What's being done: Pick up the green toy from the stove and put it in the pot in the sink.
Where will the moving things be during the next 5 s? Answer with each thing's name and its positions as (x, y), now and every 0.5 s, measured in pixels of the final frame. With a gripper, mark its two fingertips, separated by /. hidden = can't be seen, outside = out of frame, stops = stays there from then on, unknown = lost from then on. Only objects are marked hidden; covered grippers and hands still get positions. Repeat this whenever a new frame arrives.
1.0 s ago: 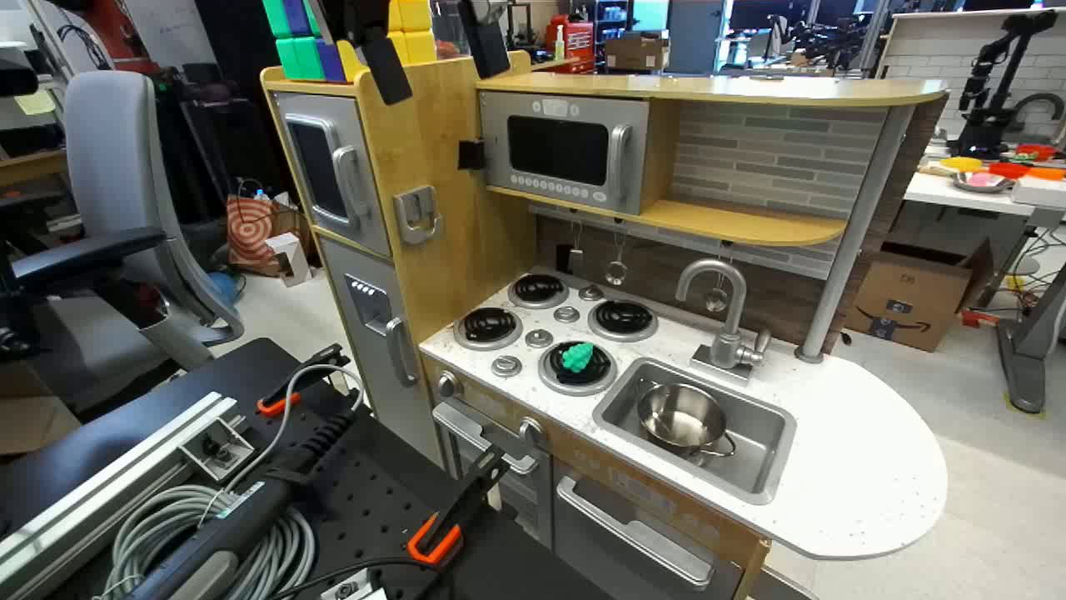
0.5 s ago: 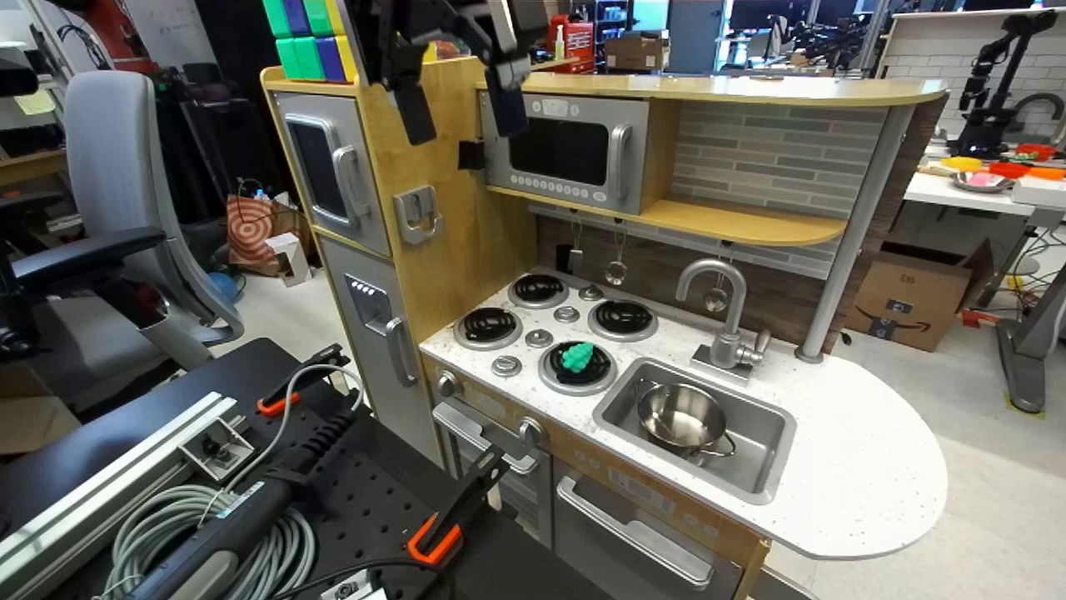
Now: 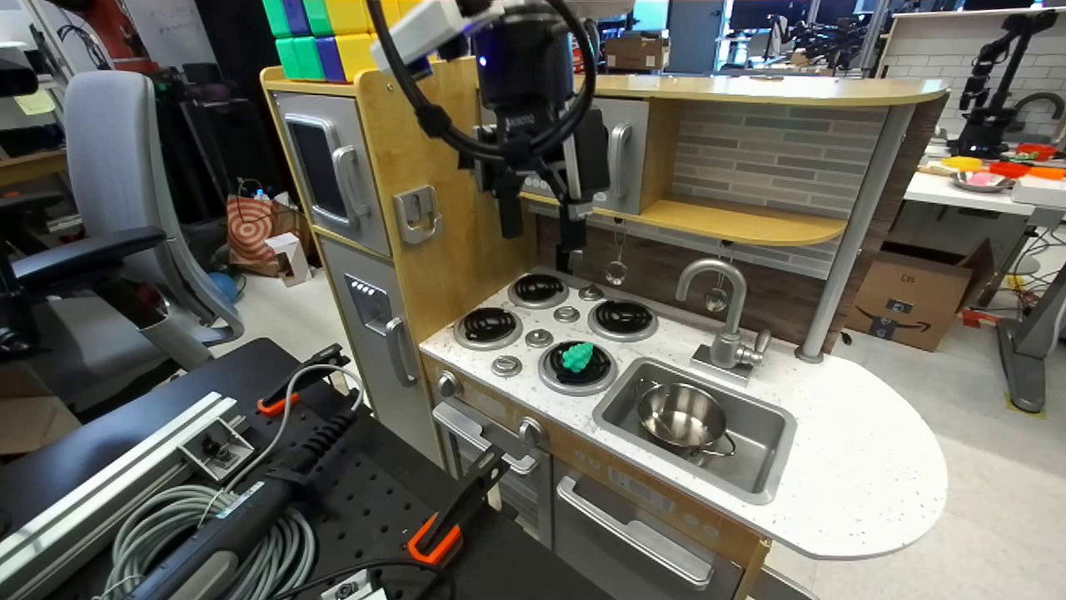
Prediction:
gripper: (576, 248)/(517, 238) (614, 276)/(561, 265) (605, 290)/(563, 261) (596, 270)/(553, 240) (607, 299)/(554, 280) (625, 295)/(569, 295) (626, 292)/(571, 297) (586, 320)/(537, 311) (591, 329)/(544, 316) (600, 345)/(555, 332) (602, 357)/(571, 348)

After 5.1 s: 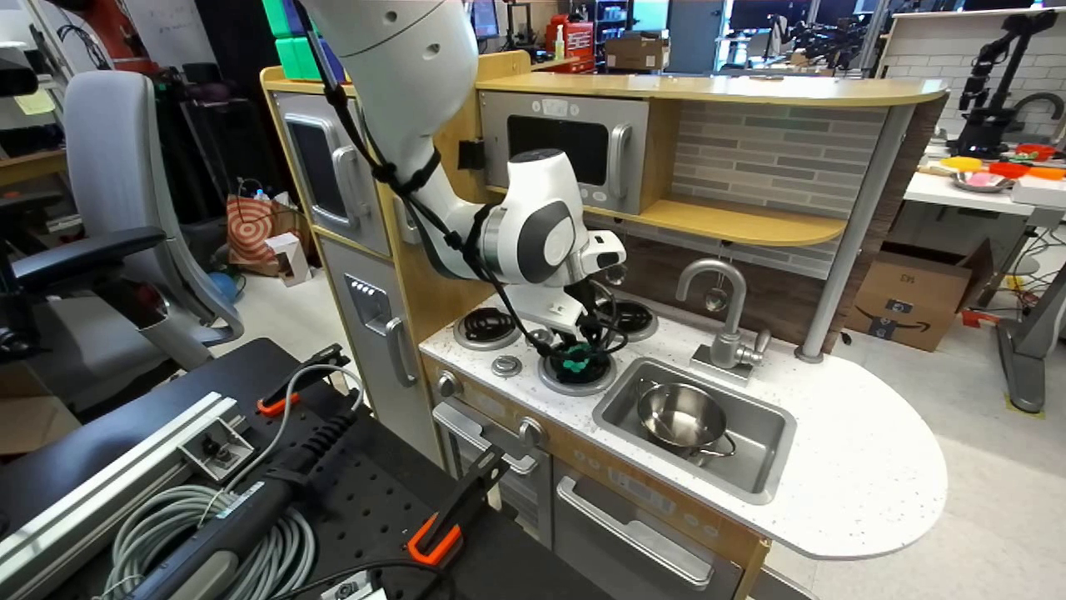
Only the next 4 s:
green toy grapes: (576, 357) (618, 374) (659, 390) (686, 399) (686, 390) (689, 401) (676, 430) stops
gripper: (599, 357)/(575, 350) (616, 363)/(601, 356) (690, 412)/(674, 401) (719, 403)/(704, 390) (715, 394)/(702, 384) (721, 399)/(708, 393) (699, 387)/(668, 377) (670, 366)/(625, 361) (636, 336)/(586, 333)

